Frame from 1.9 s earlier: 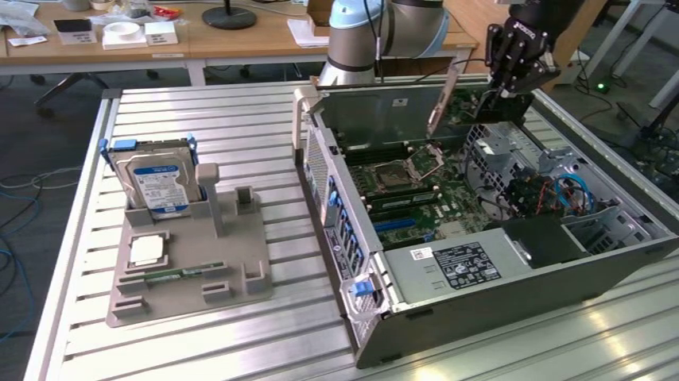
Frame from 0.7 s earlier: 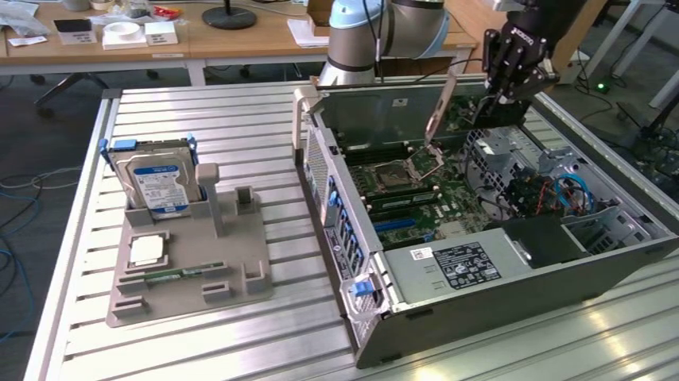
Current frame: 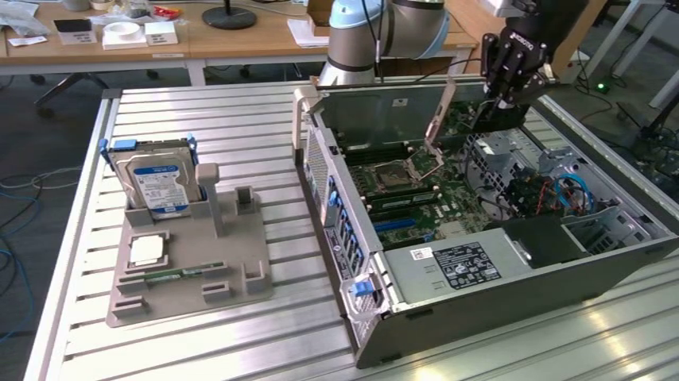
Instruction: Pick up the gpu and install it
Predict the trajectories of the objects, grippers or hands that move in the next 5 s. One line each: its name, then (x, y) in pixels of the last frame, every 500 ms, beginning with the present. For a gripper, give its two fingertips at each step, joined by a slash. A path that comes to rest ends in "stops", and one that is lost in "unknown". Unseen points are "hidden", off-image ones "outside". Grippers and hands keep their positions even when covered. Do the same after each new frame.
graphics card with metal bracket: (477, 117) (477, 120) (474, 124) (471, 128) (466, 132) stops
gripper: (486, 110)/(492, 117) (486, 113)/(492, 120) (483, 117)/(489, 124) (479, 120)/(485, 127) (474, 124)/(480, 131) stops

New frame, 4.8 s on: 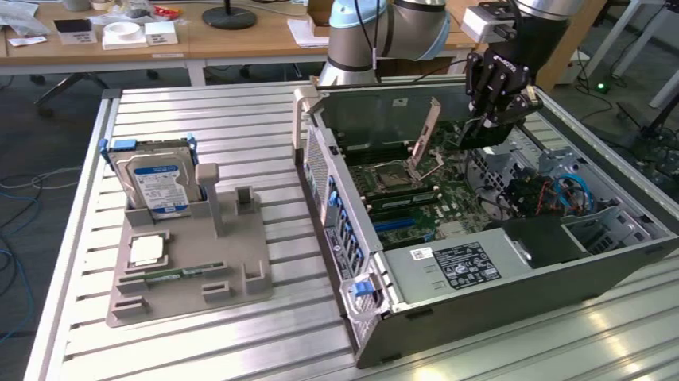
graphics card with metal bracket: (464, 135) (464, 135) (464, 135) (464, 136) (463, 137) (463, 140) (460, 143) (455, 147) (452, 151) (450, 154) (448, 158)
gripper: (472, 128)/(478, 135) (472, 128)/(478, 135) (472, 128)/(478, 135) (472, 128)/(478, 135) (473, 129)/(479, 136) (473, 131)/(479, 139) (469, 134)/(475, 141) (464, 139)/(470, 146) (459, 144)/(465, 151) stops

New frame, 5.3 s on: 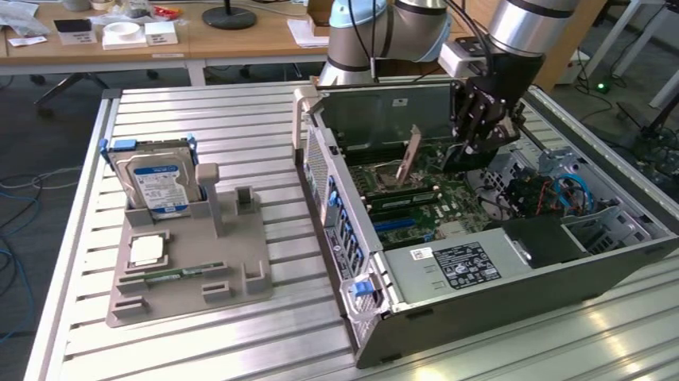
graphics card with metal bracket: (447, 160) (444, 163) (440, 166) (438, 169) (436, 171) (435, 171) (433, 173) (431, 175) (427, 178) (424, 180) (421, 182)
gripper: (456, 152)/(461, 159) (453, 156)/(459, 164) (450, 158)/(455, 166) (447, 161)/(452, 168) (446, 162)/(451, 170) (445, 163)/(450, 170) (446, 165)/(451, 173) (441, 168)/(446, 176) (437, 171)/(442, 179) stops

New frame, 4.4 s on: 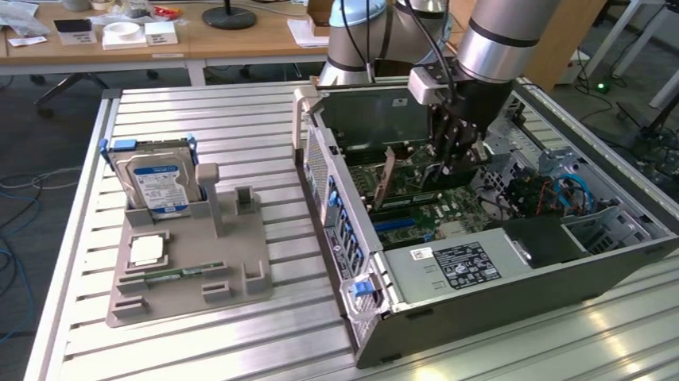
graphics card with metal bracket: (424, 180) (422, 182) (419, 184) (416, 186) (414, 188) (412, 190) (410, 192) (409, 193) (406, 195) (404, 198) (402, 200)
gripper: (435, 172)/(439, 180) (433, 173)/(438, 181) (430, 176)/(435, 184) (426, 180)/(431, 187) (425, 181)/(429, 189) (424, 183)/(429, 191) (422, 185)/(426, 193) (420, 187)/(424, 195) (417, 189)/(421, 197) stops

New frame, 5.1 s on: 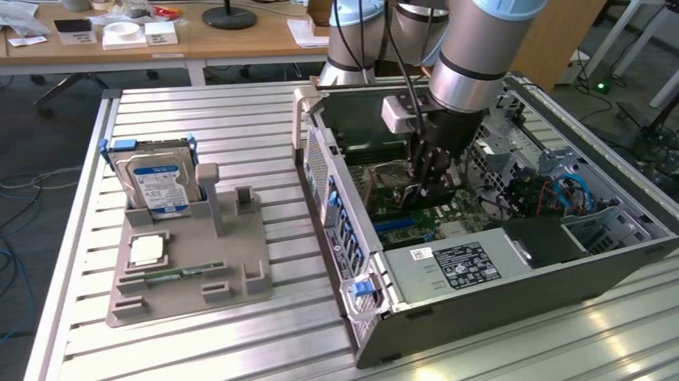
graphics card with metal bracket: (402, 200) (401, 201) (401, 201) (400, 202) (398, 203) (398, 203) (396, 205) (395, 206) stops
gripper: (414, 193)/(418, 201) (413, 194)/(418, 203) (412, 195)/(416, 204) (411, 195)/(415, 204) (410, 196)/(414, 204) (410, 197)/(414, 205) (409, 198)/(413, 206) (406, 198)/(411, 206) stops

